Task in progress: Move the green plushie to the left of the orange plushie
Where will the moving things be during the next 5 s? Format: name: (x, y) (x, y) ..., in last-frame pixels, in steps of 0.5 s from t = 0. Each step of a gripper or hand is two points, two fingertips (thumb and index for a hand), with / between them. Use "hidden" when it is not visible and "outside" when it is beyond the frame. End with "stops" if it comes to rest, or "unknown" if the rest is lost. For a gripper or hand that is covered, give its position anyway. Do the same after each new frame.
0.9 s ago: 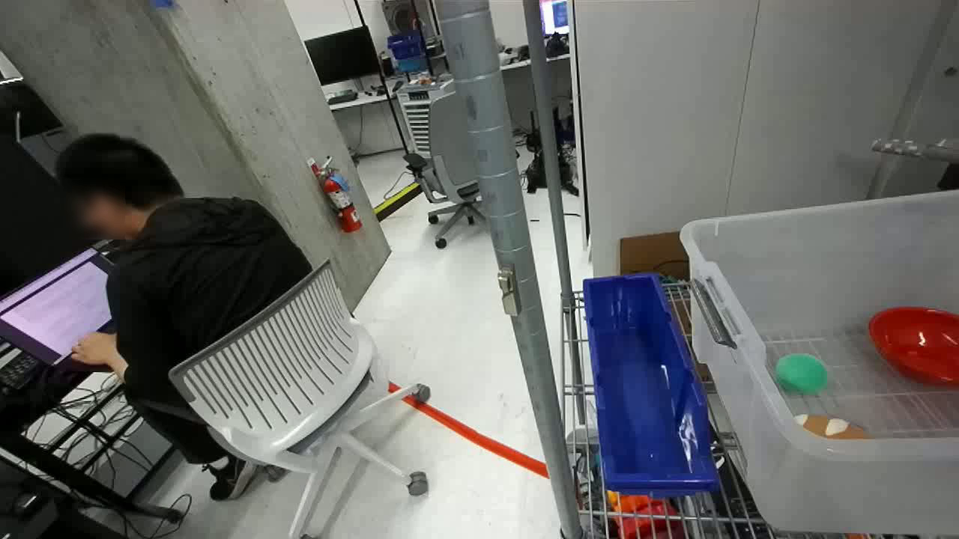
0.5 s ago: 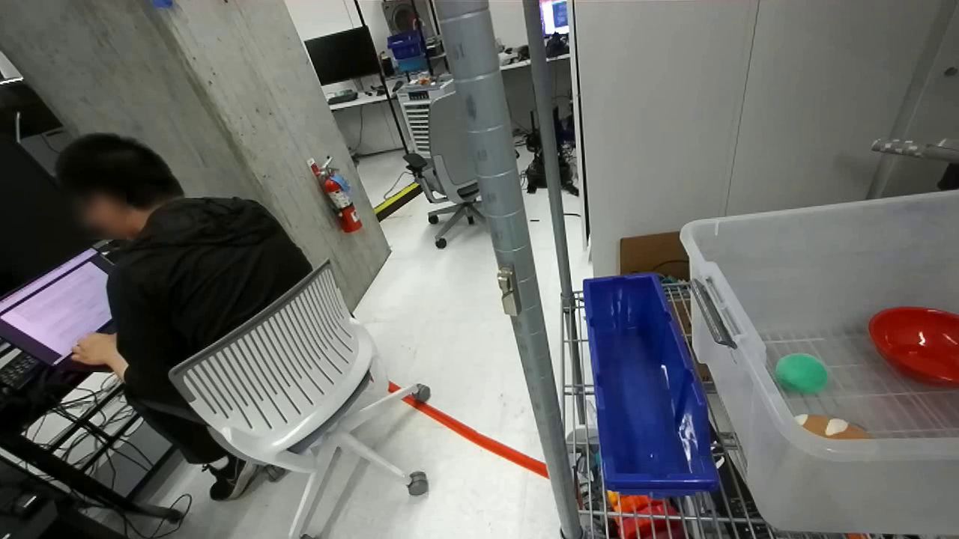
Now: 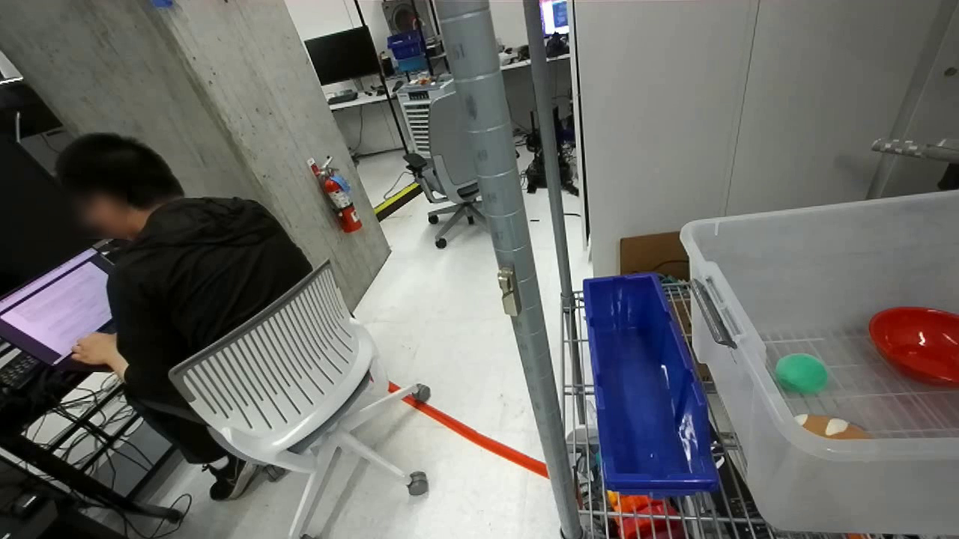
green plushie: (802, 374) (802, 374) (802, 374) (802, 374) (802, 374) (802, 374) (802, 374) (802, 374) (805, 372) (870, 365) hidden
human hand: (87, 338)/(72, 349) (87, 338)/(72, 349) (87, 338)/(72, 349) (87, 338)/(72, 349) (87, 339)/(72, 349) (85, 340)/(70, 350) (85, 340)/(70, 350) (85, 340)/(70, 350) (85, 340)/(70, 350) (78, 353)/(65, 367) outside
gripper: outside outside outside outside/(928, 265) (942, 312)/(857, 305) (877, 362)/(806, 355) (855, 364)/(788, 360) (836, 380)/(786, 379) (814, 383)/(797, 384) (859, 371)/(859, 371) outside

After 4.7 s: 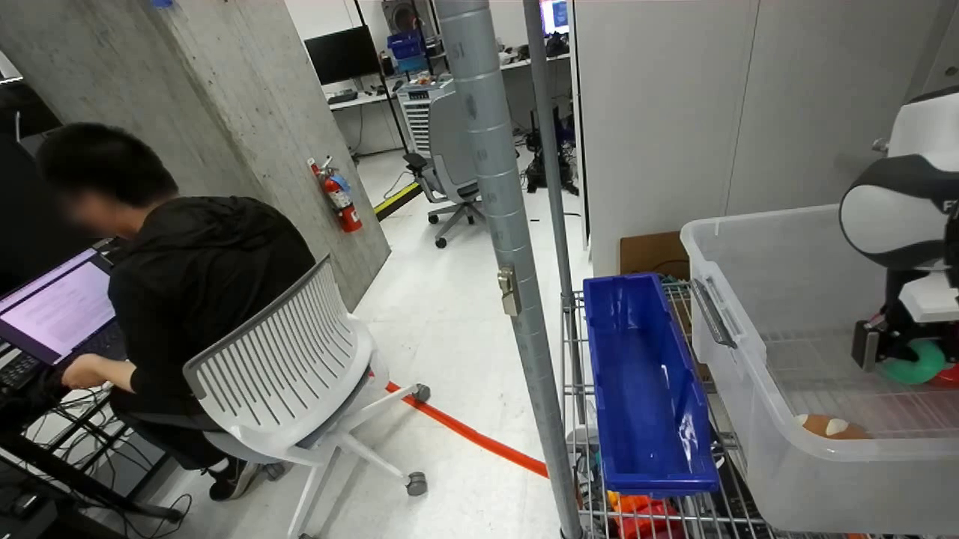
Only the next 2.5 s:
white office chair with grey seat: (303, 392) (312, 388) (322, 384) (338, 374) (345, 365) (343, 365)
gripper: (919, 381)/(919, 381) outside outside outside outside outside

